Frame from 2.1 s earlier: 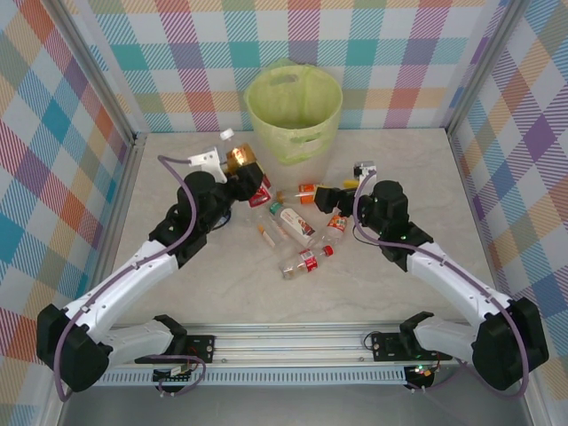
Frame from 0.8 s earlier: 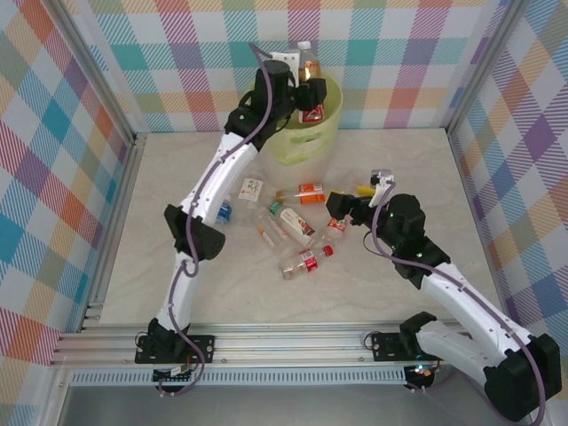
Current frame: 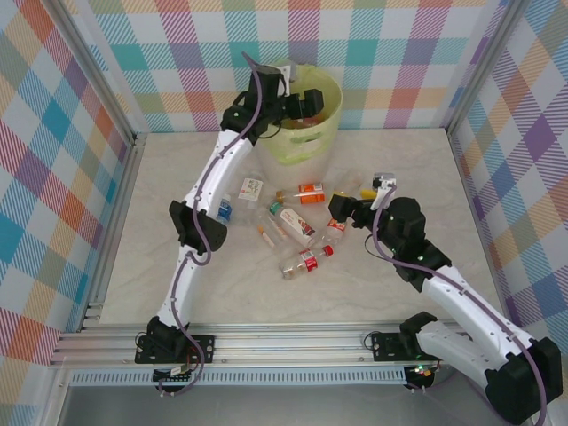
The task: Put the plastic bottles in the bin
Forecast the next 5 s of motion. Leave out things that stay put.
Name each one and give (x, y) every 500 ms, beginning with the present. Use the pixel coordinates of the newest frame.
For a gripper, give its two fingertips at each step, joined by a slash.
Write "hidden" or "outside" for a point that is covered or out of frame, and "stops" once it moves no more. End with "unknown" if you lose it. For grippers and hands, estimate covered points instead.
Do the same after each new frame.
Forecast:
clear water bottle with green label: (345, 190) (345, 190) (345, 190) (345, 190) (347, 190) (351, 184) (338, 146) (325, 109) (317, 86) hidden hidden
robot's left gripper: (291, 100)/(318, 99) (284, 85)/(312, 83) (270, 105)/(299, 102) (249, 130)/(277, 126) (198, 164)/(229, 155) (195, 196)/(226, 186) (195, 201)/(224, 189) (196, 204)/(224, 191) (198, 209)/(225, 195) (197, 208)/(223, 195) (194, 204)/(223, 193)
robot's right gripper: (334, 191)/(362, 190) (339, 194)/(368, 200) (343, 189)/(370, 202) (338, 174)/(363, 189) (342, 175)/(362, 187) (351, 170)/(364, 177) (357, 105)/(372, 110) (316, 71)/(330, 71) (304, 69)/(322, 70) (300, 81)/(322, 81) (326, 117)/(354, 115)

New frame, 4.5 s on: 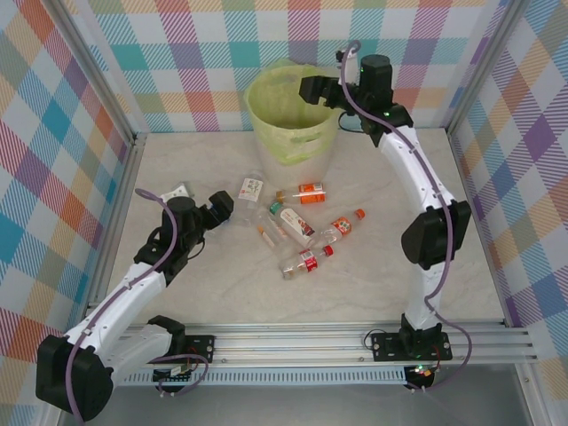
water bottle with blue label: (217, 217) (217, 217) (217, 217) (217, 217) (216, 217) (212, 217) (208, 215) (230, 165) (257, 104) (294, 103) (284, 119)
robot's left gripper: (196, 208)/(223, 195) (194, 204)/(223, 193) (193, 215)/(223, 210) (201, 219)/(230, 217) (199, 216)/(227, 216) (203, 224)/(222, 224) (199, 221)/(216, 220) (211, 161)/(231, 161) (244, 106)/(264, 106) (265, 88)/(295, 90) (263, 108)/(297, 113)
robot's right gripper: (300, 81)/(323, 82) (326, 117)/(355, 115) (349, 154)/(381, 155) (352, 154)/(384, 158) (356, 151)/(388, 157) stops

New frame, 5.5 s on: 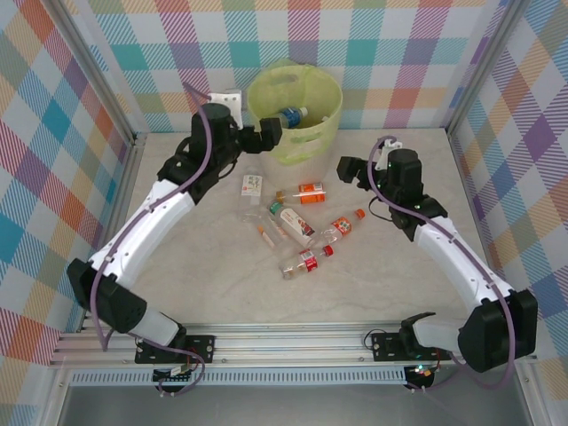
clear bottle with orange cap: (339, 229) (339, 229) (339, 229) (339, 229) (341, 229) (347, 218) (345, 171) (332, 126) (318, 125) (304, 124) (298, 124)
robot's left gripper: (239, 120)/(274, 122) (236, 128)/(268, 124) (205, 160)/(234, 149) (192, 199)/(218, 183) (192, 202)/(216, 185) (191, 208)/(214, 190) (188, 211)/(211, 193) (185, 215)/(208, 196) (184, 217)/(207, 197) (184, 223)/(207, 203) (191, 230)/(215, 211)
robot's right gripper: (345, 158)/(374, 163) (343, 183)/(369, 195) (337, 210)/(360, 228) (334, 218)/(355, 237) (335, 218)/(350, 231) (341, 214)/(351, 222) (337, 170)/(348, 175) (319, 107)/(330, 108) (302, 91)/(314, 91) (294, 84)/(316, 86) (298, 93)/(323, 94)

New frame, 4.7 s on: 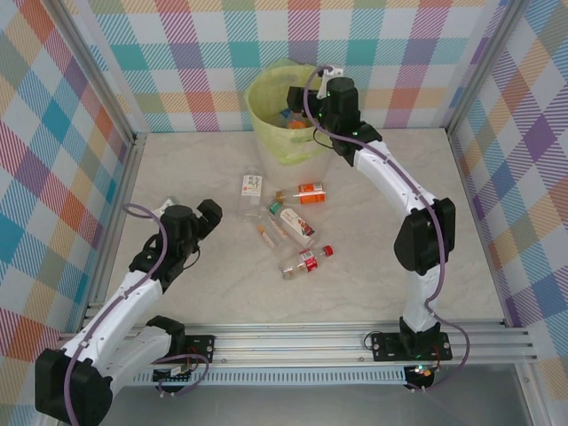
square clear bottle with white label: (250, 193) (250, 193) (250, 193) (251, 193) (251, 193) (251, 193) (250, 193) (243, 184) (226, 123) (229, 78) (253, 66)
robot's left gripper: (187, 225)/(210, 205) (194, 226)/(218, 207) (198, 220)/(224, 204) (217, 212)/(245, 205) (228, 202)/(256, 199) (233, 197)/(259, 196) (237, 196)/(259, 196) (233, 192)/(252, 192) (218, 127)/(238, 120) (222, 84)/(242, 78) (245, 68)/(267, 68)
robot's right gripper: (294, 87)/(318, 89) (303, 99)/(329, 99) (319, 132)/(350, 131) (321, 182)/(347, 185) (319, 184)/(344, 188) (328, 181)/(354, 186) (327, 188)/(353, 190) (324, 189)/(351, 191) stops

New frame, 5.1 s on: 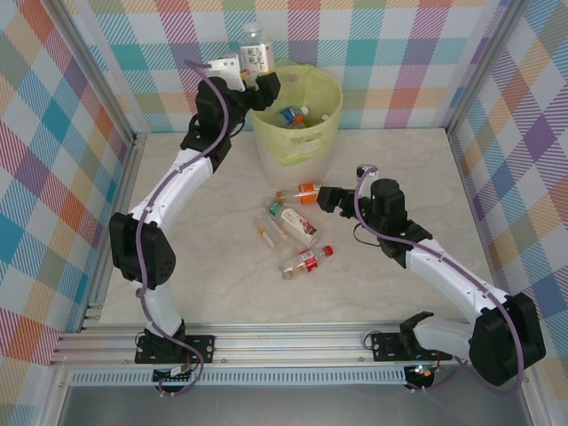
square clear bottle with white label: (258, 65) (270, 83) (281, 101) (292, 119) stops
white-label bottle with green neck: (294, 224) (294, 224) (294, 224) (294, 224) (294, 224) (293, 223) (284, 205) (289, 152) (301, 84) (307, 81) (307, 110)
clear bottle with peach label: (273, 235) (273, 235) (273, 235) (273, 235) (273, 235) (272, 236) (268, 238) (263, 242) (258, 246) (263, 242) (267, 240)
robot's left gripper: (249, 71)/(273, 72) (252, 79)/(284, 81) (251, 85)/(284, 88) (236, 99)/(269, 102) (207, 121)/(240, 115) (174, 174)/(202, 156) (175, 194)/(201, 175) (176, 207)/(200, 187) (206, 240)/(225, 219) (216, 240)/(233, 219) (223, 245)/(242, 226)
robot's right gripper: (321, 187)/(347, 189) (322, 186)/(348, 187) (320, 190)/(346, 191) (300, 215)/(326, 211) (289, 227)/(311, 217) (289, 230)/(306, 220) (286, 220)/(298, 210) (276, 183)/(288, 171) (294, 95)/(312, 88) (300, 78)/(325, 73) (307, 86)/(338, 81)

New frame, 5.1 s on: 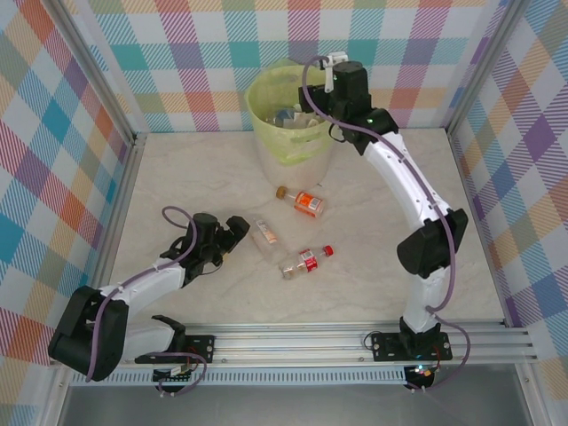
clear bottle with peach label: (268, 240) (265, 242) (263, 244) (264, 244) (264, 244) (253, 220) (243, 196) (250, 152) (268, 95) (280, 82) (289, 116)
robot's left gripper: (225, 243)/(245, 225) (234, 240)/(256, 224) (241, 241)/(268, 228) (238, 244)/(267, 236) (252, 236)/(270, 231) (247, 230)/(263, 225) (226, 200)/(242, 195) (229, 127)/(249, 125) (254, 82)/(275, 83) (264, 71)/(284, 73) (256, 80)/(289, 85)
robot's right gripper: (308, 87)/(340, 81) (311, 123)/(345, 116) (317, 173)/(347, 167) (316, 172)/(346, 166) (307, 176)/(333, 167) (307, 177)/(333, 167) (309, 178)/(335, 169) (311, 175)/(338, 165) (316, 176)/(343, 165) (325, 181)/(353, 170) (326, 183)/(354, 172)

